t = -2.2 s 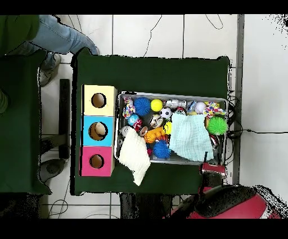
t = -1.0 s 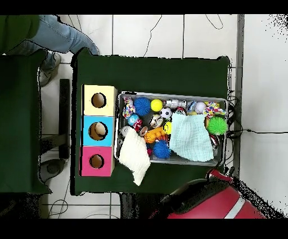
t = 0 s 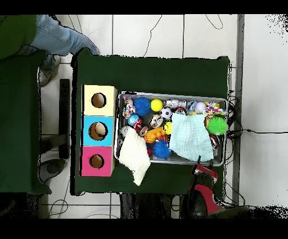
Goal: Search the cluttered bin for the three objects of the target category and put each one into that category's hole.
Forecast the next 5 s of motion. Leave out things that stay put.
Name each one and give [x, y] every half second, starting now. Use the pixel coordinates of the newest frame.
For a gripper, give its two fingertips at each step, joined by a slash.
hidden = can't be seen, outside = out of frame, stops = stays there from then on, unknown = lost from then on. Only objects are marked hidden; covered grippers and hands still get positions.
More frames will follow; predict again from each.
gripper: [203, 157]/[211, 161] [194, 156]/[202, 159] [189, 153]/[198, 155] [189, 151]/[197, 153] [190, 147]/[198, 149] [190, 145]/[198, 147] [190, 143]/[198, 145] [194, 144]/[194, 144] [198, 145]/[198, 145] [201, 145]/[201, 145] [211, 146]/[211, 146]

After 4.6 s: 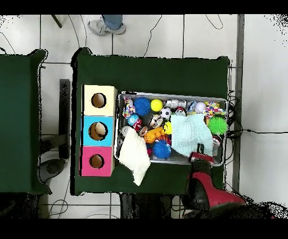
gripper: [203, 145]/[203, 145] [211, 146]/[211, 146] [206, 148]/[206, 148] [200, 151]/[200, 151] [190, 155]/[196, 156] [192, 156]/[200, 159] [195, 156]/[204, 158] [200, 154]/[209, 157] [204, 151]/[212, 154] [203, 142]/[211, 146] [193, 142]/[201, 145]

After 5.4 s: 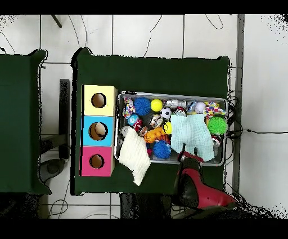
light blue cloth: [192, 137] [192, 137] [192, 137] [192, 136] [192, 136] [191, 136] [189, 135] [187, 133] [181, 136] [174, 141] [167, 154]
gripper: [188, 145]/[196, 148] [188, 146]/[197, 148] [188, 147]/[196, 149] [189, 144]/[197, 146] [193, 143]/[193, 143] [192, 142]/[192, 142] [190, 143]/[190, 143] [196, 146]/[196, 146] [190, 149]/[190, 149] [175, 155]/[175, 155] [173, 165]/[173, 165]

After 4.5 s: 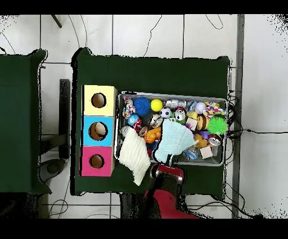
light blue cloth: [174, 141] [166, 156] [166, 157] [166, 154] [166, 153] [165, 153] [164, 153] stops
gripper: [174, 156]/[174, 156] [173, 166]/[173, 166] [175, 167]/[175, 167] [173, 168]/[173, 168] [169, 164]/[169, 164] [163, 162]/[163, 162] [158, 160]/[158, 160] [157, 163]/[157, 163] [156, 165]/[156, 165] stops

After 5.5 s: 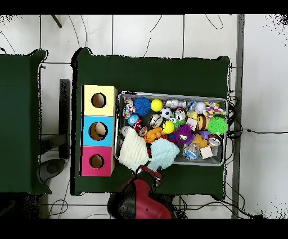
gripper: [155, 163]/[160, 166] [154, 163]/[163, 167] [155, 163]/[163, 167] [161, 164]/[170, 167] [165, 165]/[173, 169] [165, 166]/[173, 169] [168, 167]/[176, 171] [170, 163]/[179, 167] [172, 159]/[182, 163] [175, 165]/[184, 168] [178, 171]/[187, 174]

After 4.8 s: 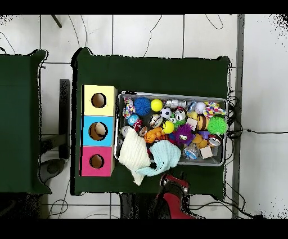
gripper: [176, 169]/[185, 172] [179, 172]/[188, 175] [182, 176]/[191, 179] [181, 182]/[190, 184] [180, 185]/[189, 186] [187, 182]/[195, 183] [195, 174]/[204, 175] [201, 166]/[210, 167] [202, 164]/[211, 165] [205, 159]/[214, 160] [208, 157]/[217, 158]

